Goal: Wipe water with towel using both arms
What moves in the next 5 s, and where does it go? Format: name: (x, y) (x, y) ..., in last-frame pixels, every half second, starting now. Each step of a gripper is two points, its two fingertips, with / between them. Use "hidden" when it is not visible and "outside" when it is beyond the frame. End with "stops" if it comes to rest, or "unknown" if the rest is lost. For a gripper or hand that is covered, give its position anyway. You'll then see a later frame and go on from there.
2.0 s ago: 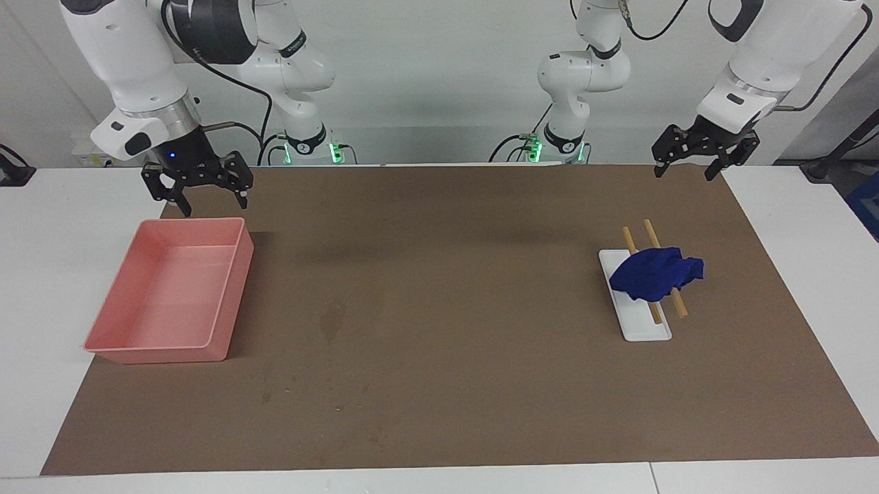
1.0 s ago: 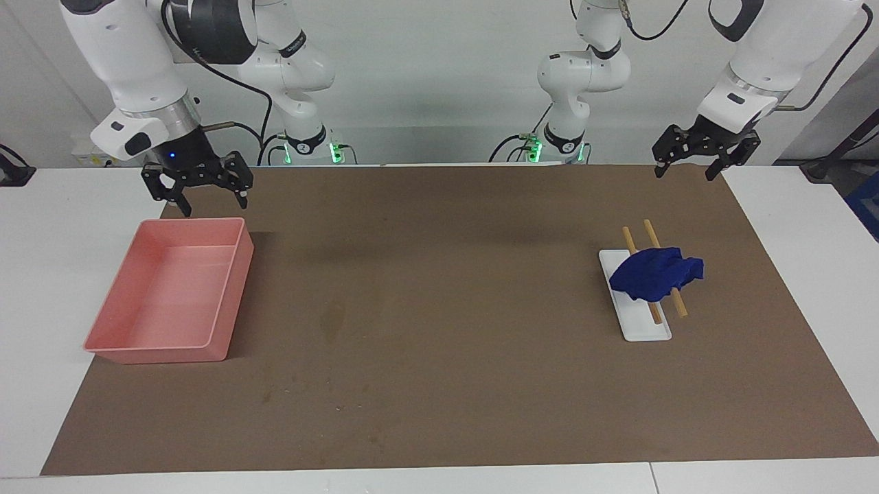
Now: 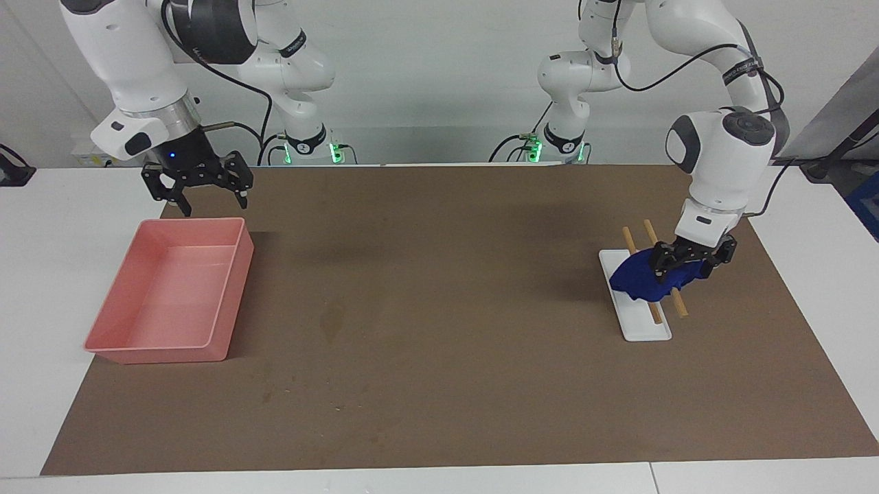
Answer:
blue towel: (655, 273) (654, 274) (654, 274) (605, 256) (538, 243) (474, 249) (447, 238) (416, 218) (414, 218) (409, 214) (401, 215)
robot's left gripper: (659, 284)/(701, 278) (652, 276)/(688, 268) (668, 273)/(680, 270) (641, 256)/(645, 254) (553, 230)/(553, 226) (488, 236)/(484, 229) (460, 225)/(456, 218) (424, 199)/(422, 193) (420, 198)/(418, 193) (417, 193)/(415, 187) (432, 195)/(424, 179)
robot's right gripper: (191, 212)/(243, 205) (191, 212)/(243, 205) (191, 212)/(243, 205) (193, 210)/(245, 203) (211, 210)/(262, 200) (263, 200)/(305, 198) (355, 192)/(377, 204) (411, 189)/(416, 211) (418, 195)/(424, 207) (413, 197)/(417, 201) (401, 202)/(407, 204)

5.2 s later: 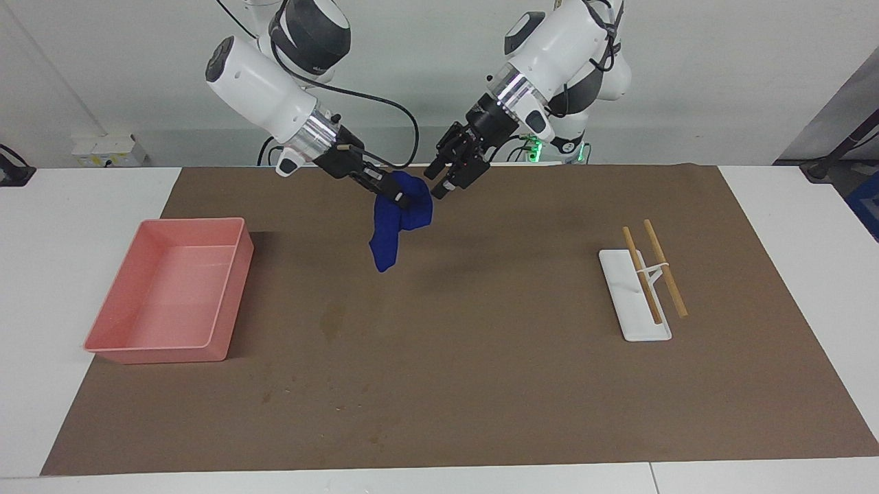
blue towel: (398, 215) (368, 243) (357, 271) (358, 287) (355, 294) (352, 307) (355, 334) (339, 346) (340, 340) (353, 330) (361, 323)
robot's left gripper: (449, 196)/(442, 175) (527, 220)/(545, 205) (612, 210)/(655, 207) (648, 186)/(697, 189) (654, 187)/(703, 191) (654, 185)/(702, 189) (654, 180)/(701, 184) (655, 180)/(703, 184) (646, 177)/(695, 182) (658, 175)/(705, 179) (657, 175)/(704, 178)
robot's right gripper: (393, 202)/(402, 204) (356, 222)/(367, 218) (351, 261)/(362, 257) (350, 268)/(360, 264) (342, 283)/(352, 279) (337, 314)/(347, 310) (329, 343)/(339, 338) (311, 351)/(322, 345) (317, 341)/(325, 338) (344, 316)/(352, 314) (356, 309)/(363, 307)

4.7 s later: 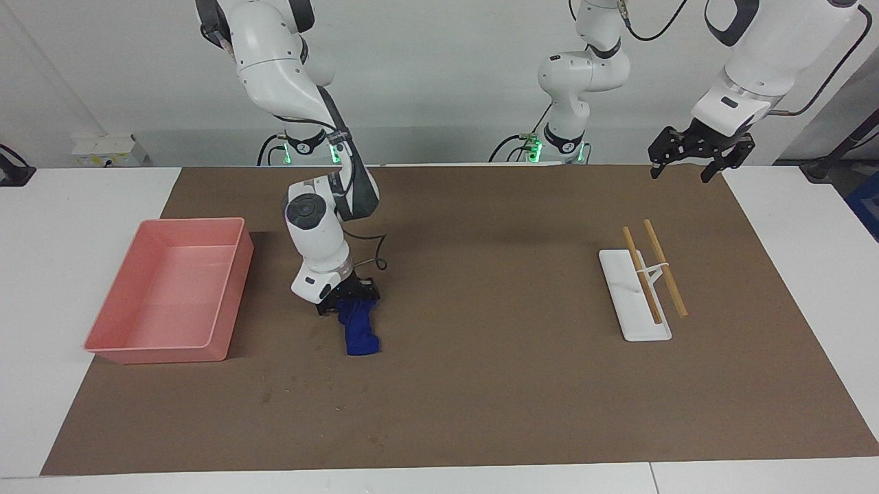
blue towel: (358, 325) (363, 321) (324, 334) (294, 331) (229, 293) (175, 266) (172, 283) (176, 301) (177, 314) stops
robot's right gripper: (356, 310)/(363, 308) (341, 314)/(348, 311) (299, 333)/(306, 330) (277, 332)/(285, 328) (218, 277)/(227, 272) (158, 267)/(168, 262) (149, 284)/(158, 279) (133, 285)/(176, 262) (197, 228)/(248, 209) (247, 203)/(296, 190) (258, 193)/(308, 181)

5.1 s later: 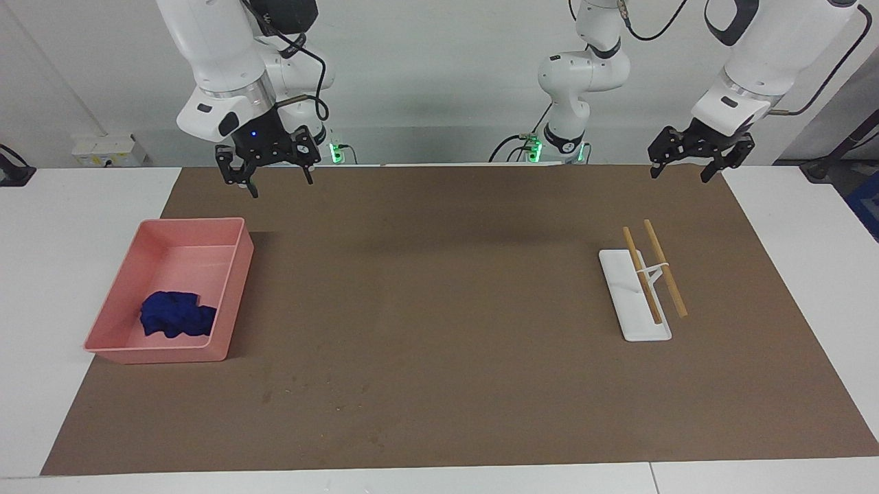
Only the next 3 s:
robot's right gripper: (255, 193)/(306, 180) (255, 187)/(305, 176) (252, 190)/(301, 179) (239, 195)/(290, 185) stops

